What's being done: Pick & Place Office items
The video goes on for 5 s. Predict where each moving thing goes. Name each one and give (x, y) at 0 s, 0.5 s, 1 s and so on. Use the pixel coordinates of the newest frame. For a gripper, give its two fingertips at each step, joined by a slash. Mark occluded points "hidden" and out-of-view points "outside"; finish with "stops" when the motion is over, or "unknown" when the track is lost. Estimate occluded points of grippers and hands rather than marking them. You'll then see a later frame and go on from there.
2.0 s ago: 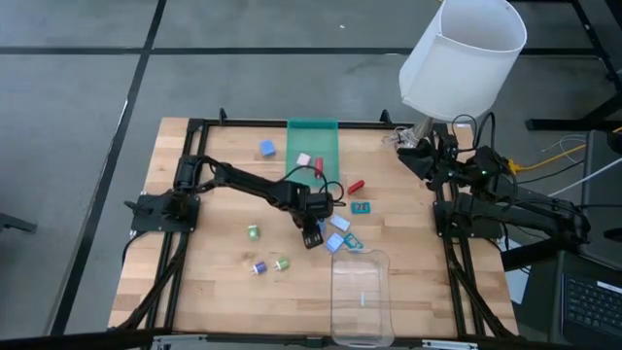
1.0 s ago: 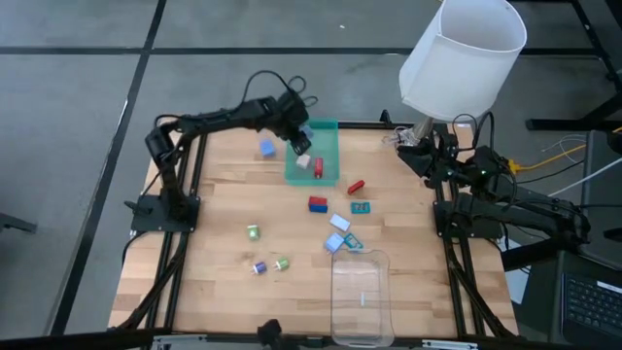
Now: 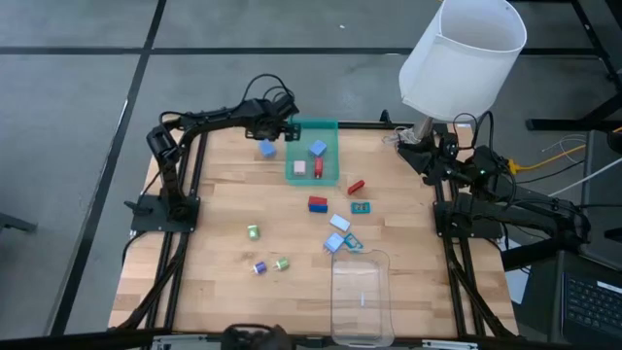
robot's left gripper: (271, 136)/(287, 137) (262, 140)/(279, 137) (264, 148)/(280, 145) (260, 149)/(276, 147) (257, 159)/(273, 157) (250, 154)/(264, 158) (256, 146)/(268, 153) (268, 143)/(278, 152) (267, 151)/(271, 154) (286, 127)/(291, 128) (306, 146)/(310, 149)

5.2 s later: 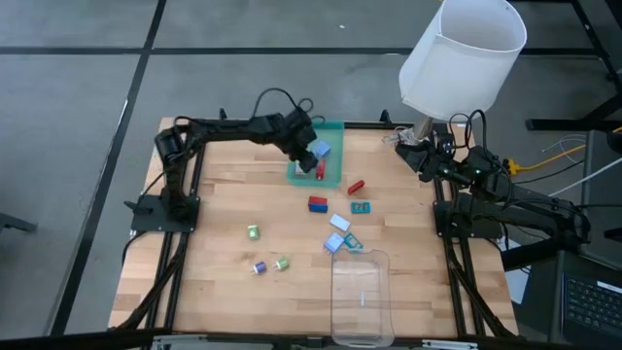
light blue cube: (333, 243) (333, 243) (333, 243) (333, 243) (333, 243) (333, 244) (329, 243) (323, 238) (319, 230) (314, 223) (310, 221)
robot's left gripper: (313, 163)/(316, 166) (315, 155)/(324, 166) (327, 182)/(336, 188) (335, 221)/(349, 227) (334, 239)/(348, 246) (332, 242)/(346, 249) (323, 238)/(337, 248) (320, 231)/(332, 241) (313, 224)/(325, 234) (305, 214)/(315, 226) (308, 216)/(319, 227)
robot's right gripper: (396, 149)/(395, 145) (395, 149)/(395, 145) (395, 149)/(395, 145) (393, 159)/(391, 155) (392, 166)/(390, 162) (392, 166)/(390, 162) (392, 166)/(389, 162) (391, 168)/(389, 164) stops

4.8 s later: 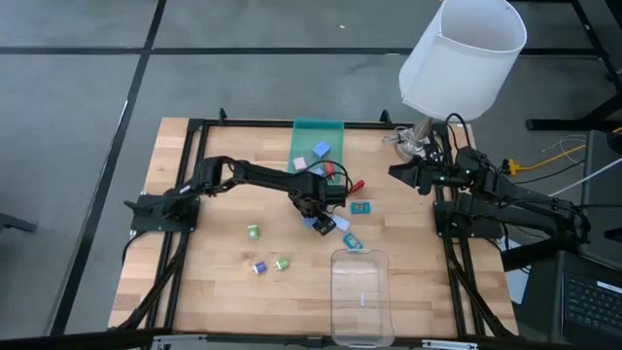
light blue cube: (310, 221) (309, 221) (317, 223) (318, 190) (319, 157) (317, 162) (315, 171) stops
robot's left gripper: (308, 215)/(318, 227) (306, 221)/(314, 230) (317, 220)/(325, 228) (326, 162)/(335, 169) (317, 132)/(326, 138) (314, 140)/(327, 151) (297, 162)/(306, 179) (289, 220)/(298, 241) (283, 250)/(292, 271) (278, 260)/(288, 280) (280, 263)/(288, 281)

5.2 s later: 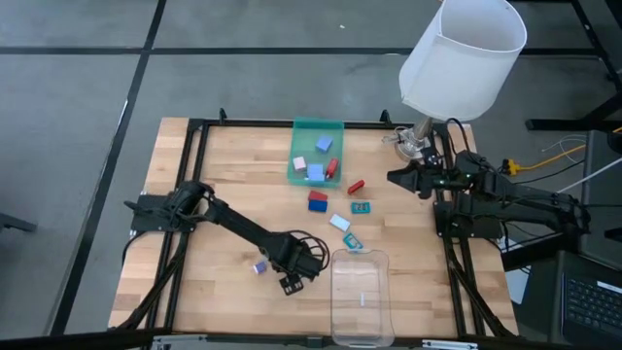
green thread spool: hidden hidden hidden (283, 262) hidden hidden hidden hidden hidden hidden (310, 157)
robot's left gripper: (280, 260)/(288, 278) (287, 250)/(293, 268) (288, 253)/(293, 265) (289, 260)/(292, 267) (331, 167)/(336, 174) (322, 121)/(326, 125) (314, 128)/(325, 137) (282, 153)/(287, 168) (308, 179)/(317, 194) (321, 163)/(331, 179) (270, 181)/(279, 190)

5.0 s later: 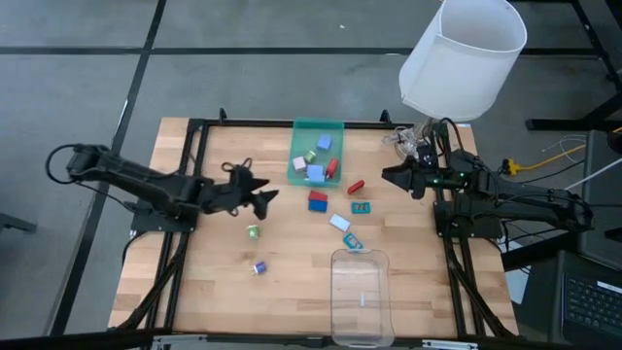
purple thread spool: (259, 267) (259, 267) (259, 267) (259, 267) (259, 267) (259, 267) hidden hidden hidden (307, 199) (319, 149)
robot's left gripper: (270, 181)/(279, 190) (267, 177)/(275, 186) (266, 180)/(274, 190) (261, 231)/(266, 243) (258, 258)/(265, 272) (253, 255)/(262, 269) (256, 262)/(265, 278) (253, 260)/(262, 273) (269, 267)/(273, 273) (312, 196)/(314, 202) (318, 144)/(321, 148)

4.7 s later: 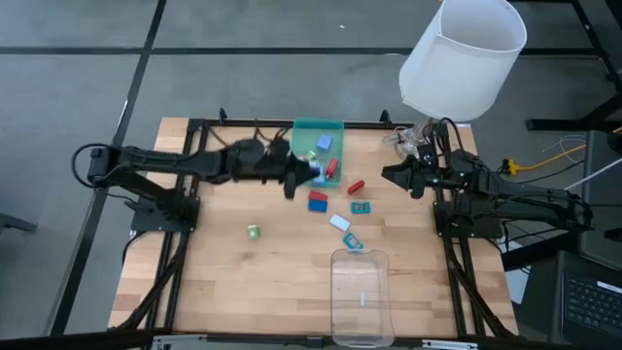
purple thread spool: (315, 166) (322, 137) (328, 141) (315, 169) stops
green thread spool: (254, 232) (254, 232) (254, 232) (254, 232) (254, 232) hidden hidden hidden hidden hidden (308, 134)
robot's left gripper: (318, 168)/(320, 173) (324, 138)/(326, 141) (332, 145)/(334, 148) (328, 144)/(334, 150) (304, 150)/(309, 158) (257, 192)/(257, 208) (252, 213)/(240, 227) (261, 228)/(245, 237) (257, 230)/(247, 236) (271, 222)/(267, 230) (311, 136)/(315, 142)

